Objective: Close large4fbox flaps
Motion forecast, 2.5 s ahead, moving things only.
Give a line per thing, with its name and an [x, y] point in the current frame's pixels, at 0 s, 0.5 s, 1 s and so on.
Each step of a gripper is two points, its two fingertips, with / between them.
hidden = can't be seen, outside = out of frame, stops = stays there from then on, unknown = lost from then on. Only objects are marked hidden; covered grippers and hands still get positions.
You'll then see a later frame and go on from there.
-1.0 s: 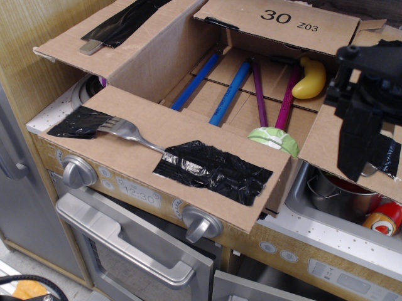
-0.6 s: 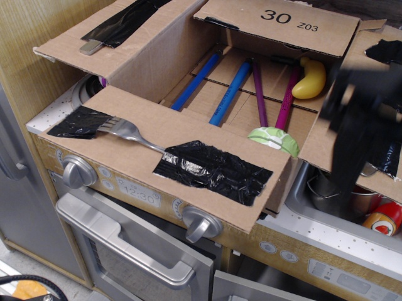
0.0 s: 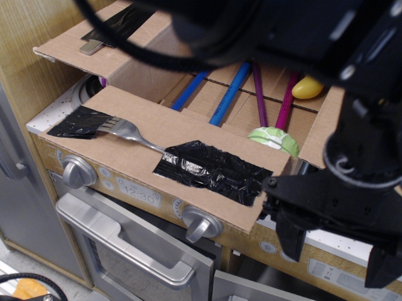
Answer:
cardboard box flap with taped fork: [171, 152] [171, 152] [173, 139] [179, 105] [197, 85] [214, 71]
black robot gripper: [293, 260]/[374, 287] [278, 282]/[352, 300] outside [232, 165]/[283, 208] [246, 119]/[291, 161] [261, 72]/[298, 114]

